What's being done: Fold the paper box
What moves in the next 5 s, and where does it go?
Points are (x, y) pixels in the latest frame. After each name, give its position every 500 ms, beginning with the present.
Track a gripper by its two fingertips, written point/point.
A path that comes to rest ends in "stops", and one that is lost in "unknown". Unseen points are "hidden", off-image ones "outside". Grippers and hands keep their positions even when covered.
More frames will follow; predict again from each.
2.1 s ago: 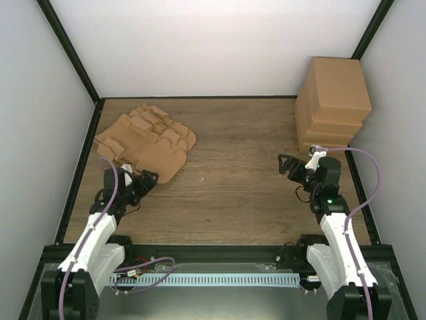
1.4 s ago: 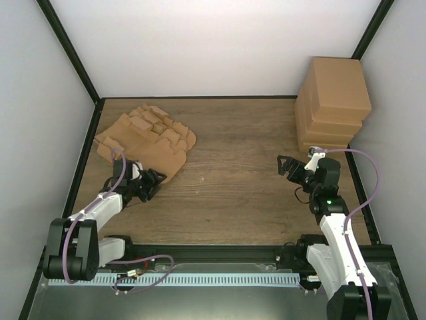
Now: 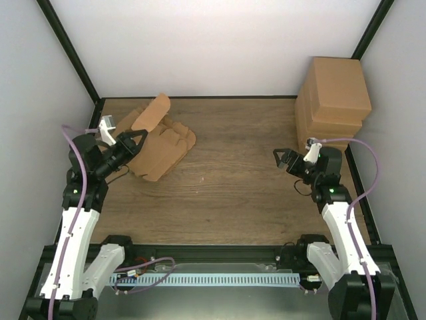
brown cardboard box blank: (133, 131) (167, 172) (181, 190) (181, 191) (181, 191) (202, 183) (217, 192) (220, 195) (219, 195) (219, 193) (220, 191)
robot's left gripper: (147, 132)/(147, 132) (192, 168)/(193, 167) (191, 162)/(207, 150) (130, 169)/(150, 159) (125, 183)/(143, 173) (163, 183)/(164, 182) (181, 188)/(183, 188) (178, 190)/(184, 189) (176, 186)/(182, 184) (167, 187)/(178, 182) (180, 186)/(180, 186)
robot's right gripper: (274, 151)/(291, 159) (262, 155)/(272, 166) (253, 168)/(262, 180) (227, 186)/(241, 194) (219, 182)/(234, 188) (219, 181)/(234, 186) (221, 185)/(235, 190) (227, 197)/(227, 197) (225, 197)/(225, 197) stops

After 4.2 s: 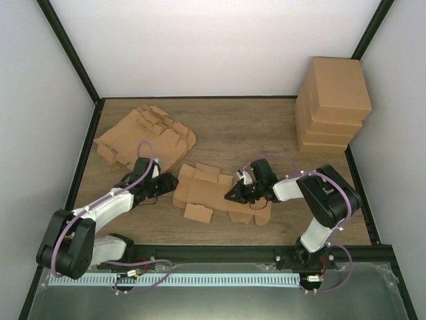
brown cardboard box blank: (219, 195) (220, 192) (221, 190) (222, 188) (223, 191) (224, 196) (223, 200) (223, 200) (225, 203) stops
robot's left gripper: (167, 185)/(178, 181) (174, 186)/(182, 183) (181, 184)/(181, 184) (188, 177)/(188, 177) (197, 166)/(198, 166) (197, 174)/(197, 174) (199, 173)/(199, 173) (199, 173)/(199, 173) (204, 174)/(211, 179) (191, 153)/(209, 156) (188, 180)/(199, 176)
robot's right gripper: (226, 197)/(226, 197) (224, 197)/(224, 197) (225, 195)/(226, 195) (226, 175)/(232, 173) (227, 168)/(238, 162) (223, 176)/(238, 168) (218, 177)/(229, 170) (217, 175)/(224, 170) (225, 173)/(225, 173) (231, 175)/(232, 175) (234, 175)/(234, 175)

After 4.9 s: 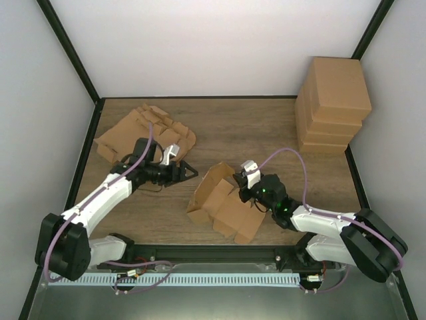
brown cardboard box blank: (226, 203) (226, 203) (227, 203) (234, 203) (241, 204) (244, 206) (243, 205) (241, 203) (245, 204) (249, 206) (250, 205)
robot's left gripper: (186, 178)/(198, 174) (200, 185)/(209, 183) (202, 185)/(212, 183) (211, 188)/(220, 188) (211, 189)/(222, 190) (213, 187)/(223, 189) (217, 189)/(226, 191) (218, 191)/(227, 192) (216, 192)/(226, 194) (220, 192)/(228, 194) (226, 191)/(231, 191)
robot's right gripper: (234, 175)/(234, 175) (234, 175)/(234, 175) (234, 175)/(234, 175) (233, 175)/(235, 174) (234, 180)/(247, 174) (247, 200)/(249, 200) (246, 211)/(246, 211) (234, 209)/(234, 209) (231, 198)/(233, 198) (230, 196)/(235, 198) (235, 188)/(241, 192)

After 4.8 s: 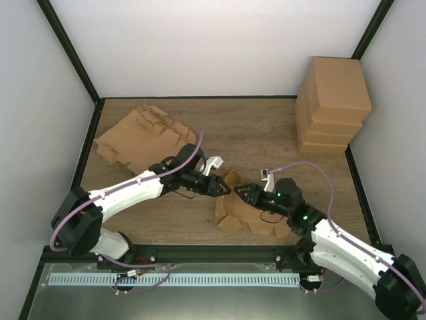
brown cardboard box blank: (250, 206) (251, 205) (252, 204) (254, 203) (244, 200) (222, 190) (218, 188) (217, 190) (215, 192) stops
robot's left gripper: (224, 191)/(230, 192) (228, 193)/(231, 194) (230, 196)/(231, 196) (229, 195)/(231, 195) (204, 170)/(209, 170) (180, 169)/(192, 168) (184, 186)/(196, 184) (183, 184)/(194, 182) (185, 185)/(192, 184) (185, 185)/(193, 183) (186, 183)/(196, 181)
robot's right gripper: (235, 189)/(240, 192) (234, 185)/(240, 190) (229, 182)/(232, 185) (234, 185)/(234, 185) (233, 181)/(233, 181) (216, 170)/(216, 170) (212, 173)/(212, 173) (206, 175)/(206, 175) (202, 176)/(204, 178) (209, 172)/(218, 173) (236, 190)/(241, 192)

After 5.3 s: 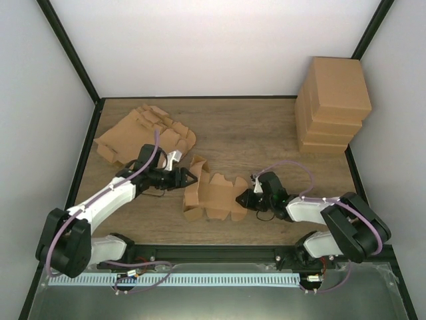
brown cardboard box blank: (213, 191) (213, 194) (212, 198) (212, 200) (202, 196) (195, 192) (194, 190) (194, 189) (196, 191) (200, 196) (207, 190)
robot's left gripper: (188, 182)/(197, 180) (194, 174)/(203, 173) (201, 179)/(210, 181) (201, 179)/(212, 184) (195, 167)/(210, 175) (177, 157)/(201, 168) (159, 158)/(178, 159) (165, 163)/(182, 162) (172, 165)/(181, 164) (182, 170)/(183, 170) (188, 163)/(189, 163)
robot's right gripper: (236, 200)/(237, 200) (231, 217)/(231, 217) (232, 219)/(232, 219) (229, 216)/(229, 217) (228, 216)/(228, 216) (227, 216)/(227, 216) (229, 215)/(229, 215) (229, 216)/(229, 216) (229, 216)/(229, 216) (228, 216)/(228, 216) (226, 213)/(228, 213)

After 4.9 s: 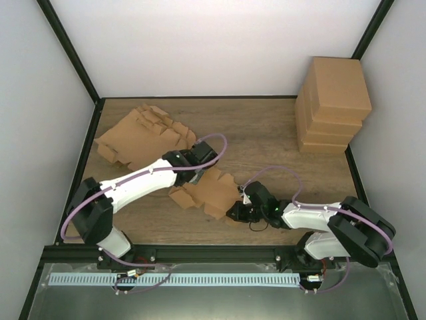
brown cardboard box blank: (206, 191) (210, 184) (214, 186) (214, 187) (214, 187) (214, 188) (215, 190) (217, 196) stops
robot's left gripper: (187, 165)/(188, 166) (197, 164)/(198, 164) (203, 166)/(203, 167) (203, 166)/(204, 166) (203, 167)/(203, 167) (202, 166)/(202, 166) (203, 166)/(204, 166) (205, 170)/(205, 170) (203, 176)/(204, 178) stops
robot's right gripper: (227, 214)/(227, 214) (226, 194)/(229, 194) (229, 177)/(236, 175) (223, 168)/(231, 165) (220, 159)/(225, 157) (227, 160)/(227, 160) (230, 165)/(230, 165) (224, 174)/(224, 173) (221, 179)/(222, 178) (216, 187)/(223, 185) (238, 174)/(245, 172)

